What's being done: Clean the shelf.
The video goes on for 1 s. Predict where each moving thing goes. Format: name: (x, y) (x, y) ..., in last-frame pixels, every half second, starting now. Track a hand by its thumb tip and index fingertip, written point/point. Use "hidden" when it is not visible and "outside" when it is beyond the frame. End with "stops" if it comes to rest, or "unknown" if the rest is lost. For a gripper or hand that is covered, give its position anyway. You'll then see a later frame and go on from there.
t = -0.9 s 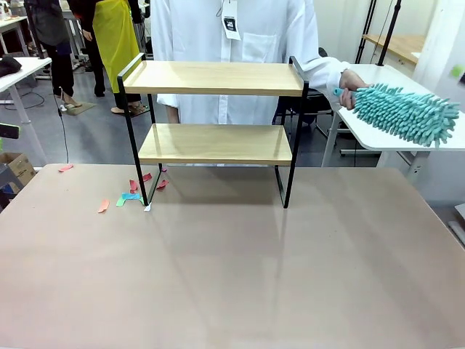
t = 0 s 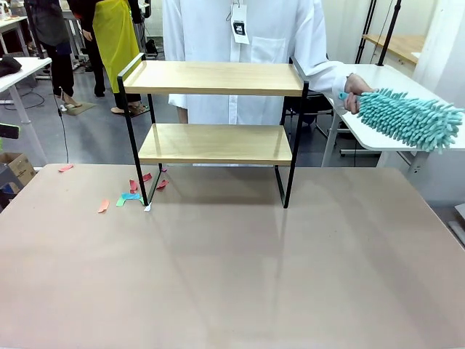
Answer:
teal microfiber duster: (407, 119) (409, 121) (301, 159)
human hand: (373, 92)/(356, 108) (373, 95)/(356, 111) (293, 131)/(288, 138)

